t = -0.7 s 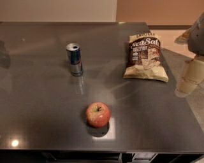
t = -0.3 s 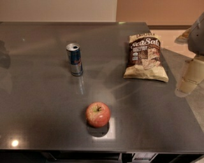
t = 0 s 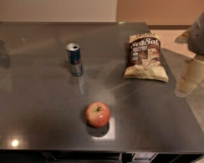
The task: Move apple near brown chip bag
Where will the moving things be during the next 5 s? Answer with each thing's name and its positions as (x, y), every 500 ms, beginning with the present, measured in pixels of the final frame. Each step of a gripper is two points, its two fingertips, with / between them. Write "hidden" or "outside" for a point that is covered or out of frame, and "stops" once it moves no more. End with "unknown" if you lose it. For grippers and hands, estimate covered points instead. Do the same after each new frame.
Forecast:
red apple: (98, 115) (98, 115) (98, 115) (98, 115) (98, 115) (98, 116) (98, 117) (106, 107) (120, 93) (131, 91) (138, 90)
robot gripper: (180, 94)/(176, 41) (166, 96)/(161, 44) (143, 110)/(135, 57) (121, 128)/(109, 73) (111, 139)/(96, 85) (105, 135)/(94, 96) (99, 131)/(92, 106) (105, 121)/(100, 97) (118, 106)/(116, 84) (128, 103)/(127, 82) (134, 101)/(135, 81)

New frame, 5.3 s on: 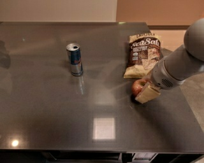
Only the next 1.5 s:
red apple: (142, 89) (144, 86) (147, 84) (147, 82)
robot gripper: (137, 100)/(139, 81) (140, 97)/(142, 78) (142, 95)/(144, 76) (142, 92)/(145, 74)

